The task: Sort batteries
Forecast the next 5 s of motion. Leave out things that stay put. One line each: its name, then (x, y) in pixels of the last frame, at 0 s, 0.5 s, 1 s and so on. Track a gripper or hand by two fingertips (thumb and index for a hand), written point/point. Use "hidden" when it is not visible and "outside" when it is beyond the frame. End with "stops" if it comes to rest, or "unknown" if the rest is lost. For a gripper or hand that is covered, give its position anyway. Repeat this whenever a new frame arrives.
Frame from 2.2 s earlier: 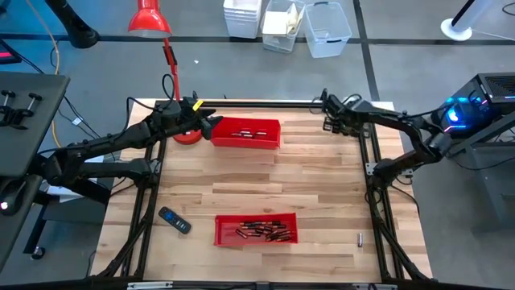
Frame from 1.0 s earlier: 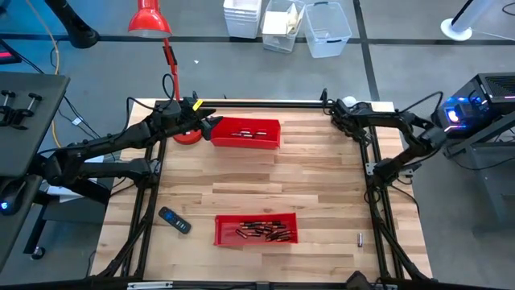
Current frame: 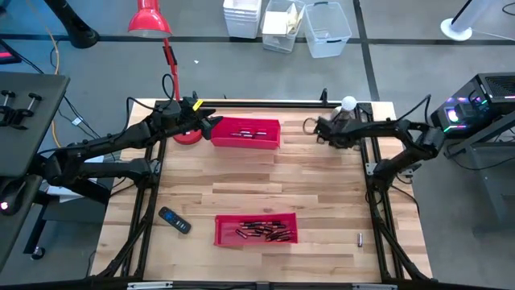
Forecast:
silver battery: (360, 239) (360, 239) (360, 239) (360, 239) (360, 239) (360, 239) (360, 239) (360, 239) (359, 239) (357, 239) (344, 235)
robot's right gripper: (337, 144)/(338, 144) (303, 148)/(304, 148) (274, 131)/(275, 131) (265, 128)/(272, 125) (297, 176)/(304, 171) (348, 211)/(357, 206) (358, 240)/(368, 236) (357, 239)/(368, 236) (356, 239)/(366, 236) (355, 240)/(361, 239) (347, 237)/(349, 237)

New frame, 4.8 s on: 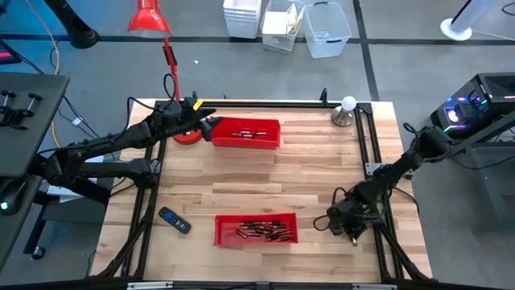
silver battery: (353, 239) (325, 228) hidden hidden (262, 134) (256, 135) (251, 136) stops
robot's left gripper: (216, 110)/(223, 118) (216, 110)/(223, 118) (216, 110)/(223, 118) (216, 110)/(222, 117) (222, 109)/(223, 114) (212, 129)/(211, 132) (200, 134)/(200, 134) (201, 134)/(201, 134) (202, 135)/(202, 135) (201, 135)/(201, 135) (200, 140)/(200, 140)
robot's right gripper: (351, 239)/(353, 238) (326, 227)/(327, 226) (290, 164)/(292, 163) (274, 123)/(276, 122) (260, 124)/(267, 120) (291, 124)/(297, 118) (329, 139)/(329, 139) (318, 148)/(318, 148) (316, 154)/(316, 154) (316, 164)/(316, 164) (317, 173)/(317, 173)

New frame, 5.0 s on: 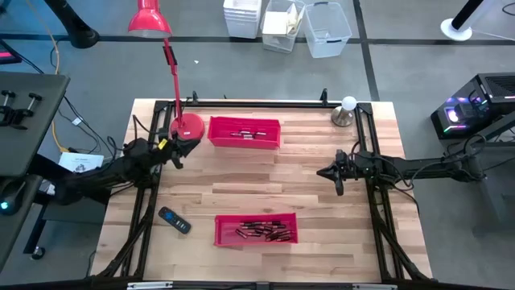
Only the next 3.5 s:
human hand: outside outside outside outside (0, 244)/(6, 230) (0, 210)/(6, 198) (0, 199)/(7, 188) (0, 196)/(6, 183)
robot's right gripper: (317, 173)/(317, 173) (318, 171)/(318, 171) (325, 163)/(325, 163) stops

